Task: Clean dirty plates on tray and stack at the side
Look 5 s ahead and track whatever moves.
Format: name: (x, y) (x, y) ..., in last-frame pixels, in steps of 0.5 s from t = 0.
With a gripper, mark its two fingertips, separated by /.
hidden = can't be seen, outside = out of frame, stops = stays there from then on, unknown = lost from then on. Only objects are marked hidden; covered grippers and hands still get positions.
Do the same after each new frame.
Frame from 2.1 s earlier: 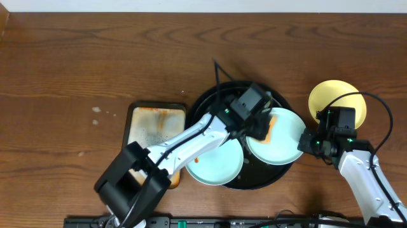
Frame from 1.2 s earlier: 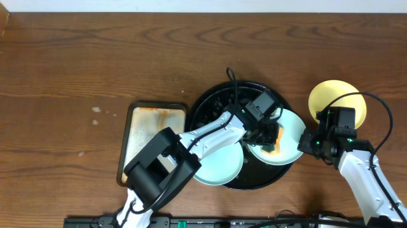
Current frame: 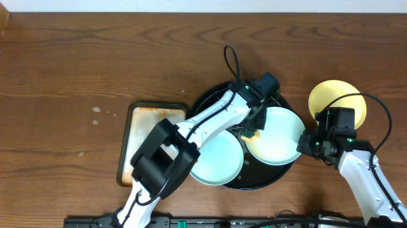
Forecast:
yellow and green sponge: (251, 130) (208, 127) (164, 125) (147, 128) (141, 130) (143, 136) (146, 142) stops
pale green plate: (275, 136) (276, 126) (277, 115) (271, 114) (274, 116) (275, 115) (274, 113) (270, 112) (265, 112) (260, 111) (266, 110)
robot's left gripper: (250, 125)/(253, 125) (209, 105)/(212, 105) (156, 111)/(158, 111) (145, 120)/(146, 120) (136, 126)/(140, 125) (136, 128)/(142, 126) stops
robot's right gripper: (304, 144)/(304, 144) (309, 133)/(309, 133) (310, 111)/(310, 111) (293, 109)/(293, 109) (289, 108)/(289, 108) (289, 107)/(289, 107) (290, 106)/(290, 106) (304, 102)/(304, 102) (324, 99)/(324, 99) (290, 99)/(290, 99) (280, 102)/(280, 102)

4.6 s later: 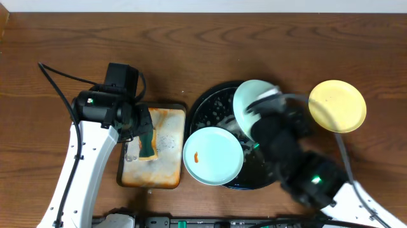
pale green plate: (259, 111) (268, 110) (271, 109) (271, 109) (271, 108) (288, 103) (310, 98) (351, 100) (346, 102) (341, 104) (338, 105)
robot's right gripper: (284, 101)/(284, 101) (281, 102)/(281, 102) (282, 101)/(282, 101) (282, 101)/(282, 101) (281, 101)/(281, 101) (289, 93)/(289, 93) (349, 97)/(349, 97) (384, 111)/(384, 111) (366, 83)/(388, 105) (291, 104)/(319, 108) (243, 149)/(262, 144)

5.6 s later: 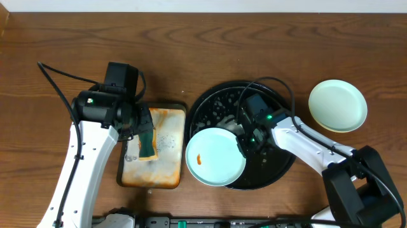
yellow and green sponge: (148, 144) (148, 144) (148, 144) (148, 145) (148, 146) (150, 147) (150, 148) (153, 149) (157, 152) stops
pale green plate: (216, 157) (228, 149) (248, 129) (252, 126) stops
robot's left gripper: (134, 126)/(144, 123) (134, 126)/(144, 123) (134, 126)/(144, 123) (141, 141)/(154, 137) (151, 143)/(152, 143) (152, 146)/(159, 144) (145, 148)/(153, 146) (152, 149)/(153, 149) (147, 145)/(158, 142) (147, 149)/(158, 147) (145, 148)/(156, 146)
robot's right gripper: (242, 150)/(244, 150) (255, 139)/(255, 139) (281, 118)/(281, 118) stops

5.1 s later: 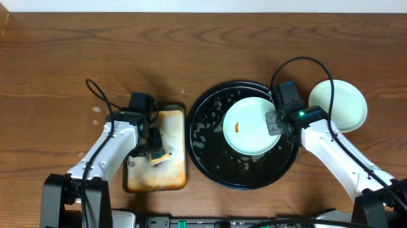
robot's left gripper: (145, 150)/(156, 148) (145, 146)/(156, 142) (156, 149)/(161, 147) (152, 152)/(163, 149) (149, 146)/(163, 143) (149, 145)/(164, 141) (144, 143)/(159, 140) (148, 150)/(163, 147) stops

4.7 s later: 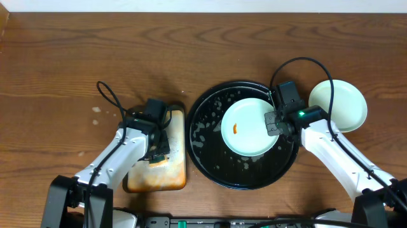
robot's left gripper: (147, 152)/(162, 149) (147, 152)/(162, 149) (147, 152)/(162, 149) (147, 152)/(162, 149) (147, 152)/(162, 149) (147, 152)/(162, 149) (147, 153)/(162, 149) (143, 154)/(160, 150) (142, 150)/(160, 146) (145, 155)/(162, 152) (154, 155)/(155, 155)

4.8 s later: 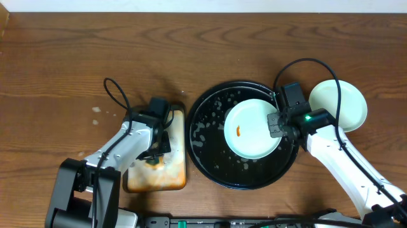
yellow and green sponge: (153, 156) (153, 151) (167, 138) (197, 120) (232, 129) (228, 130) (224, 131) (214, 125) (198, 121) (180, 128) (162, 139)
pale green plate: (253, 129) (253, 129) (245, 131) stops
robot's left gripper: (154, 153)/(156, 153) (153, 146)/(155, 146) (167, 132)/(169, 132) (199, 118)/(200, 118) (236, 127)/(238, 127) (241, 132)/(242, 132) (221, 129)/(223, 129) (213, 116)/(215, 116) (201, 116)/(204, 116) (157, 115)/(160, 115) (153, 136)/(158, 136)
robot's right gripper: (281, 121)/(281, 121) (281, 121)/(281, 121) (273, 125)/(273, 125) (270, 129)/(270, 129) (270, 129)/(270, 129) (269, 129)/(269, 129) (269, 129)/(269, 129) (269, 130)/(269, 130) (269, 131)/(269, 131) (278, 118)/(278, 118) (274, 127)/(281, 126)

